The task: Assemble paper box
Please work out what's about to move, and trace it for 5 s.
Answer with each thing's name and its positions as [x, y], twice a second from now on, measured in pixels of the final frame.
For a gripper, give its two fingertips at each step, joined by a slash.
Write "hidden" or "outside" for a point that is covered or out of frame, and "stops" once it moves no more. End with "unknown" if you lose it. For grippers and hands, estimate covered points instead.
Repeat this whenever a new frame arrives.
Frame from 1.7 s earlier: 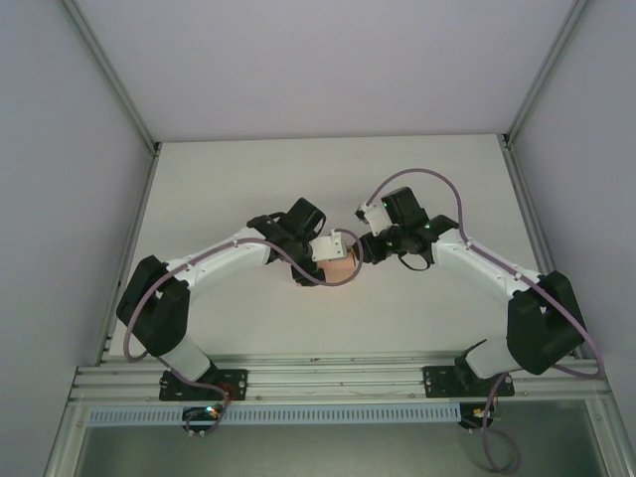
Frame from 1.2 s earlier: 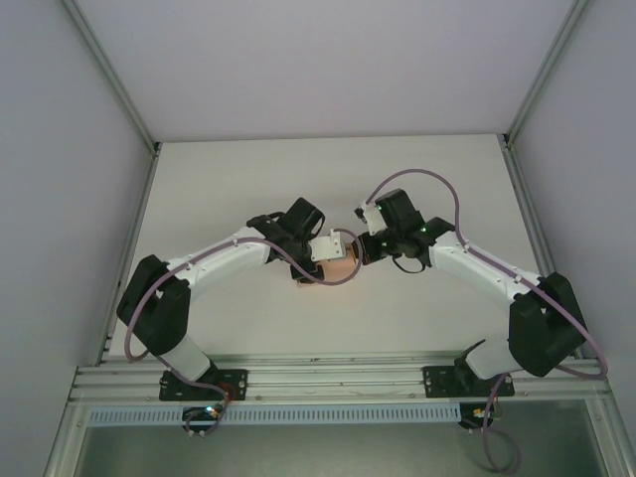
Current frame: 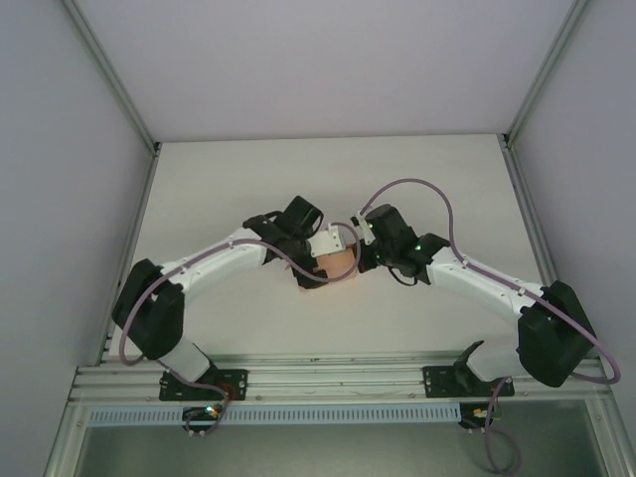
robot's left gripper: [316, 238]/[327, 272] [277, 233]/[306, 254] [277, 249]/[294, 258] [282, 249]/[292, 254] [289, 252]/[289, 252] [287, 248]/[287, 248] [289, 251]/[289, 251] [289, 263]/[290, 263] [290, 263]/[290, 263] [278, 265]/[298, 269] [276, 258]/[298, 258]
robot's right gripper: [354, 246]/[354, 246] [353, 246]/[353, 246] [350, 248]/[350, 248] [347, 248]/[347, 248] [346, 249]/[346, 249] [343, 254]/[343, 254] [343, 256]/[343, 256] [336, 263]/[345, 260] [340, 237]/[360, 233] [339, 250]/[353, 249] [337, 254]/[348, 253]

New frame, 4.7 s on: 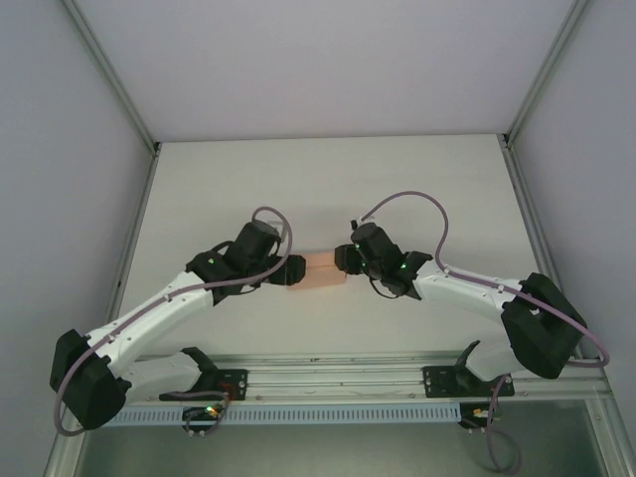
salmon-pink paper box: [316, 270] [315, 272] [318, 266] [320, 264] [322, 265] [324, 265] [324, 265] [325, 265] [331, 246] [338, 233] [339, 234]
robot's left gripper: [275, 258]/[302, 260] [278, 266]/[293, 265] [290, 258]/[292, 258] [284, 255]/[297, 254] [275, 251]/[306, 253] [276, 254]/[302, 254] [283, 254]/[304, 255] [282, 255]/[303, 257] [263, 250]/[293, 251] [234, 247]/[269, 244] [238, 248]/[272, 246]
robot's right gripper: [338, 251]/[350, 250] [336, 254]/[348, 253] [341, 252]/[343, 252] [337, 251]/[348, 249] [323, 240]/[349, 231] [326, 255]/[348, 241] [322, 266]/[339, 240] [325, 275]/[328, 252] [332, 249]/[335, 235] [339, 234]/[342, 214] [342, 266]/[344, 236]

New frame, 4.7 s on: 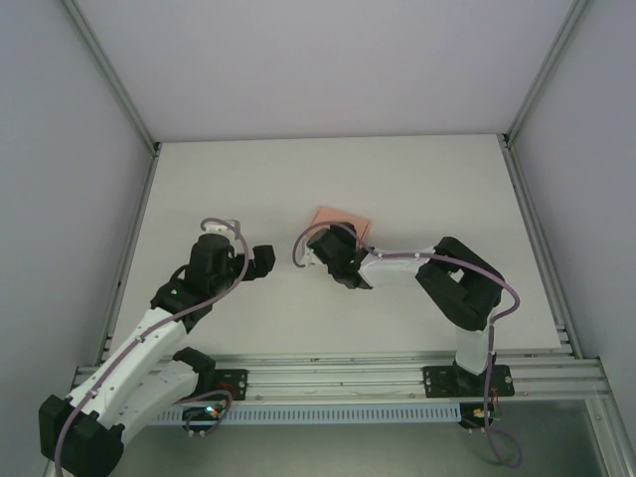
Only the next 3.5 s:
robot's left gripper: [233, 247]/[267, 244] [258, 254]/[288, 254] [314, 250]/[338, 255] [324, 238]/[345, 241] [326, 232]/[344, 233] [330, 238]/[353, 240] [316, 238]/[346, 244] [169, 231]/[205, 218]
robot's right gripper: [339, 251]/[340, 226] [332, 258]/[344, 223] [345, 213]/[368, 203] [340, 211]/[354, 207] [341, 218]/[354, 214] [334, 223]/[356, 214] [341, 198]/[369, 185] [412, 212]/[447, 207]

